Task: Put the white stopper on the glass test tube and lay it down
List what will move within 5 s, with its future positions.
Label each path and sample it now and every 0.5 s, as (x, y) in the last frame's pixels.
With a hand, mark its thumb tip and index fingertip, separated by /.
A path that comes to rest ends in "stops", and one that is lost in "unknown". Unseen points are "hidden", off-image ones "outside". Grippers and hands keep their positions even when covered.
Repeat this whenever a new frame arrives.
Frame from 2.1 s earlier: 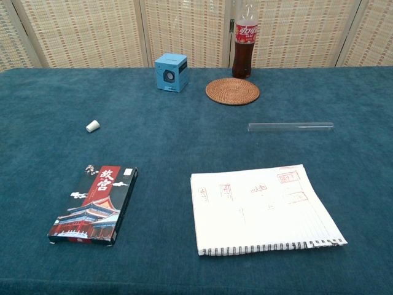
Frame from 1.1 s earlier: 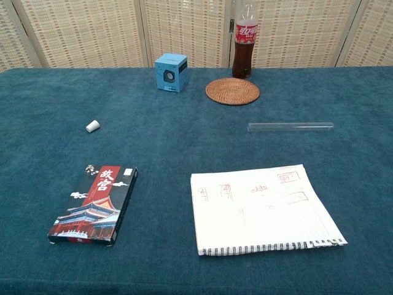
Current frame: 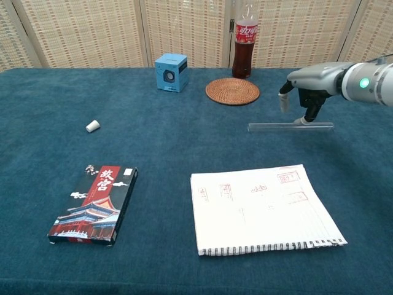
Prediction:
glass test tube: (290, 127) (290, 127) (290, 127) (290, 127) (293, 120) (313, 98) (351, 87) (356, 90) (359, 96) (363, 99) (360, 102)
white stopper: (93, 126) (93, 126) (93, 126) (93, 126) (93, 126) (93, 126) (93, 126) (93, 126) (93, 126) (91, 127) (84, 127)
left robot hand: outside outside outside outside outside outside (50, 91)/(37, 86) (66, 113)/(55, 109) (77, 125)/(66, 122) (74, 130)/(64, 127) (59, 130)/(48, 127)
right robot hand: (295, 122)/(284, 112) (290, 128)/(282, 121) (287, 131)/(280, 124) (284, 131)/(281, 126) (288, 124)/(283, 119) (310, 103)/(304, 96) (351, 93)/(343, 87) (355, 96)/(346, 89) (359, 101)/(351, 95) (362, 103)/(354, 96) (357, 106)/(349, 99)

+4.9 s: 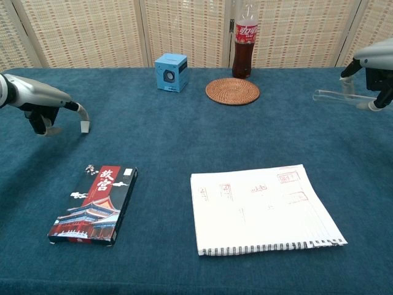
glass test tube: (360, 101) (359, 102) (362, 101) (366, 102) (367, 104) (367, 107) (365, 109) (365, 109) (358, 107) (317, 98) (251, 89)
white stopper: (85, 127) (81, 130) (82, 129) (82, 129) (82, 129) (82, 129) (82, 129) (82, 128) (83, 118) (83, 74) (94, 23)
left robot hand: (61, 130)/(50, 126) (51, 133)/(40, 130) (58, 112)/(47, 104) (65, 119)/(65, 107) (76, 125)/(89, 109) (79, 127)/(88, 117) (79, 129)/(85, 122) (80, 129)/(85, 122) (80, 118)/(85, 112) (80, 73)/(84, 67) (88, 21)/(93, 19)
right robot hand: (357, 106)/(349, 99) (356, 106)/(349, 100) (360, 105)/(352, 98) (363, 107)/(356, 100) (365, 109)/(357, 102) (365, 111)/(357, 104) (363, 113)/(355, 106) (363, 114)/(355, 107) (356, 112)/(349, 105) (314, 102)/(308, 94) (250, 95)/(245, 86)

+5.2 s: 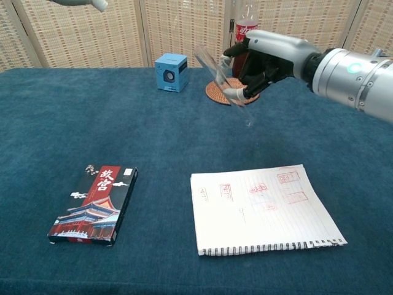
glass test tube: (224, 86) (200, 78) (190, 74) (184, 71) (183, 71) (183, 73) (181, 74) (184, 76) (203, 86) (230, 106) (223, 130)
white stopper: (99, 3) (127, 6) (142, 10) (152, 13) (154, 15) (155, 20) (157, 26) (163, 34) (173, 60) (182, 107) (177, 141)
left robot hand: (91, 1)/(96, 0) (119, 2)/(126, 0) (134, 6)/(142, 0) (145, 11)/(152, 1) (148, 15)/(156, 4) (149, 21)/(156, 10) (153, 26)/(160, 16) (151, 30)/(160, 11) (129, 37)/(145, 3) (96, 48)/(120, 10) (83, 56)/(109, 18)
right robot hand: (224, 92)/(220, 83) (199, 84)/(196, 75) (189, 81)/(186, 72) (183, 79)/(181, 69) (183, 80)/(181, 70) (181, 81)/(179, 71) (179, 80)/(177, 71) (181, 82)/(180, 73) (198, 92)/(196, 84) (220, 111)/(217, 104) (213, 137)/(211, 131)

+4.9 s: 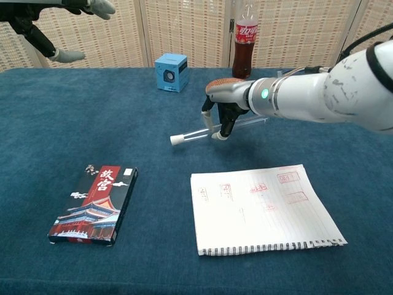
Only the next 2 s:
glass test tube: (223, 128) (222, 138) stops
white stopper: (177, 140) (179, 148) stops
left robot hand: (84, 55)/(109, 18) (78, 59)/(104, 21) (41, 53)/(64, 14) (9, 49)/(30, 7) outside
right robot hand: (212, 136)/(211, 131) (214, 142)/(208, 133) (253, 112)/(244, 98) (295, 81)/(289, 74) outside

